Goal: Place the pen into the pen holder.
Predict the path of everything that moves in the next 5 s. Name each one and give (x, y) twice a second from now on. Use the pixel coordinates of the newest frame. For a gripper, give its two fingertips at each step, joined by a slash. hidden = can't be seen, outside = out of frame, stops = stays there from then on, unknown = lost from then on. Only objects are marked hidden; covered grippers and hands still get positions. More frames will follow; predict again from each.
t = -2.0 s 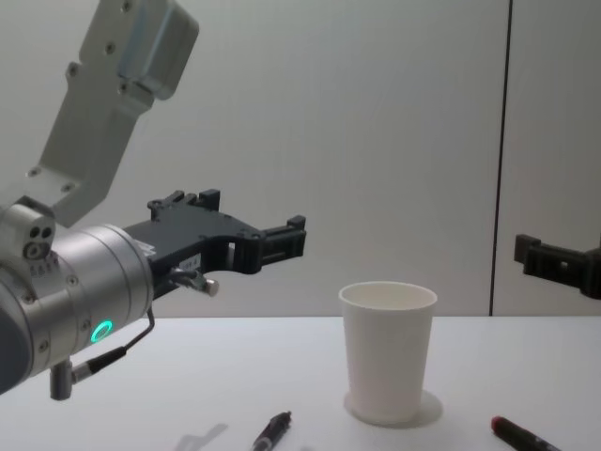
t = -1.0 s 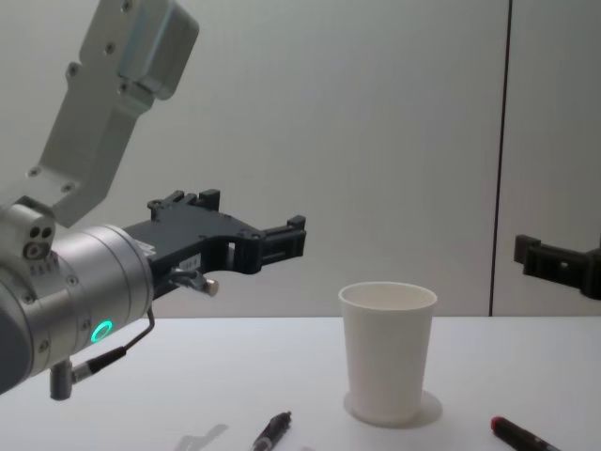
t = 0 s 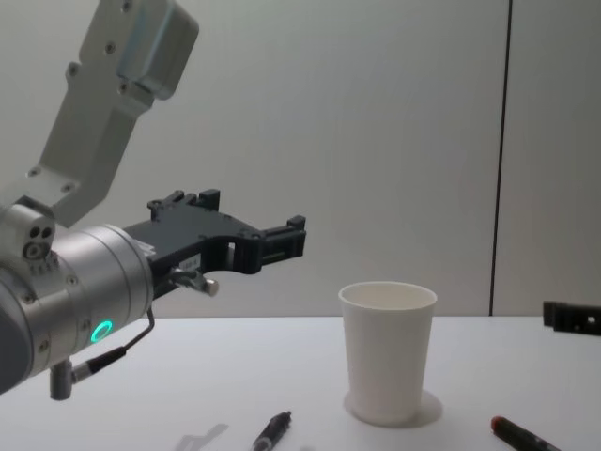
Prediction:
black marker with red ends: (550, 449) (550, 449) (550, 449) (550, 449) (550, 449) (551, 449) (554, 449) (560, 437) (558, 385) (547, 327) (528, 267)
right gripper: (547, 313)/(599, 311) (540, 358)/(599, 351) (515, 390)/(593, 380) (474, 413)/(557, 399) (465, 430)/(541, 415) (486, 434)/(532, 423) (504, 430)/(521, 422) (504, 401)/(521, 394) (499, 340)/(516, 333) (491, 278)/(509, 271) (477, 215)/(498, 207)

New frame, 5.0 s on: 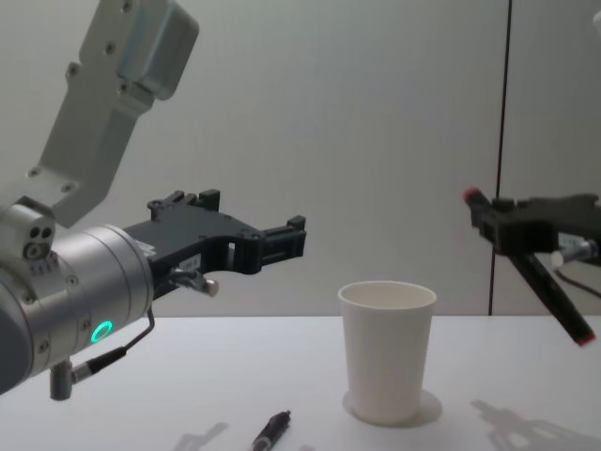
black marker with red ends: (528, 267) (494, 209) (448, 175) (423, 182) (408, 196) (396, 215) (384, 233) (374, 256) (371, 298) (376, 317) (378, 325)
white paper cup: (387, 351) (387, 351) (387, 351) (387, 351) (388, 351) (390, 350) (395, 349) (410, 350) (405, 350) (400, 350) (397, 351)
right gripper: (477, 215)/(498, 207) (447, 157)/(468, 147) (405, 125)/(424, 113) (379, 135)/(398, 123) (365, 151)/(383, 139) (352, 172)/(370, 159) (340, 191)/(357, 179) (330, 206)/(348, 193) (324, 214)/(351, 196) (315, 223)/(366, 190) (316, 219)/(380, 181)

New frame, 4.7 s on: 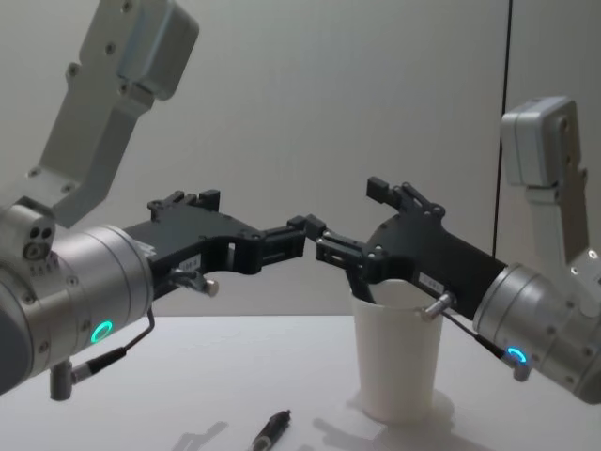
black marker with red ends: (377, 325) (378, 325) (380, 326) (384, 328) (387, 330) stops
left gripper: (213, 198)/(299, 225) (213, 198)/(299, 225) (213, 198)/(299, 225) (213, 198)/(299, 225) (213, 198)/(299, 225) (213, 198)/(299, 225) (213, 198)/(299, 225) (213, 198)/(299, 225) (213, 211)/(297, 237) (212, 243)/(293, 266) (211, 275)/(289, 294)
right gripper: (311, 226)/(372, 188) (320, 215)/(385, 176) (348, 204)/(418, 169) (406, 194)/(481, 170) (465, 184)/(543, 170) (502, 200)/(585, 194) (502, 241)/(589, 239) (494, 258)/(584, 257) (492, 263)/(583, 262) stops

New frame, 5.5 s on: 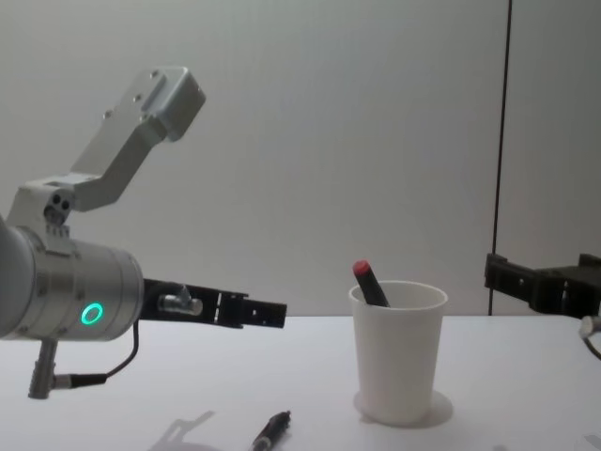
black and clear ballpoint pen: (256, 449) (256, 449) (256, 449) (256, 449) (256, 449) (256, 449) (256, 449) (256, 449) (254, 449) (232, 395) (207, 326)
left gripper: (203, 300)/(282, 316) (202, 344)/(279, 363) (201, 388)/(277, 410) (196, 417)/(270, 442) (193, 430)/(265, 449) (198, 438)/(267, 449) (209, 446)/(266, 449) (223, 449)/(260, 449) (237, 449)/(251, 449) (219, 404)/(233, 407) (197, 343)/(211, 348)

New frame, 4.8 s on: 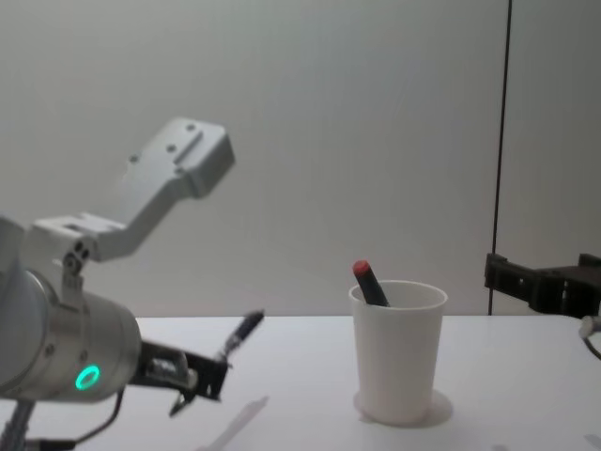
black and clear ballpoint pen: (219, 361) (190, 273) (194, 203) (236, 150) (294, 142) (356, 144) (408, 148) (420, 157) (424, 160) stops
left gripper: (208, 376)/(223, 381) (179, 294)/(194, 299) (175, 226)/(192, 232) (211, 179)/(228, 184) (261, 174)/(278, 182) (315, 179)/(332, 190) (361, 184)/(377, 199) (372, 191)/(387, 207) stops
right gripper: (490, 265)/(583, 264) (490, 265)/(583, 264) (490, 265)/(583, 264) (490, 265)/(583, 264) (490, 265)/(583, 264) (490, 265)/(583, 264) (488, 265)/(580, 264) (475, 266)/(564, 263) (460, 263)/(544, 259) (466, 260)/(547, 253) (469, 232)/(542, 233)

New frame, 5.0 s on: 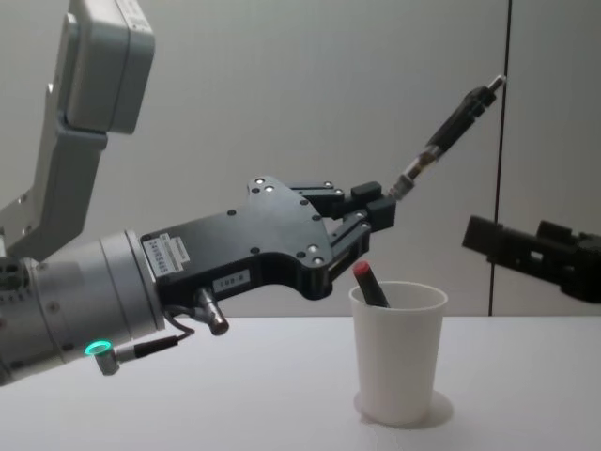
black and clear ballpoint pen: (424, 161) (424, 161) (424, 161) (424, 161) (424, 161) (424, 161) (424, 161) (421, 157) (421, 151) (424, 148) (427, 142)
left gripper: (375, 194)/(390, 210) (375, 194)/(390, 210) (375, 194)/(390, 210) (375, 194)/(390, 210) (375, 194)/(390, 210) (375, 194)/(390, 210) (375, 194)/(390, 210) (376, 193)/(391, 210) (377, 190)/(391, 207) (375, 193)/(390, 211) (368, 183)/(410, 227)
right gripper: (469, 232)/(542, 233) (479, 186)/(542, 205) (492, 150)/(532, 189) (468, 144)/(505, 185) (430, 141)/(466, 181) (414, 127)/(451, 168) (424, 114)/(441, 141) (448, 111)/(451, 122) (447, 104)/(451, 116) (451, 97)/(454, 108) (455, 89)/(459, 101)

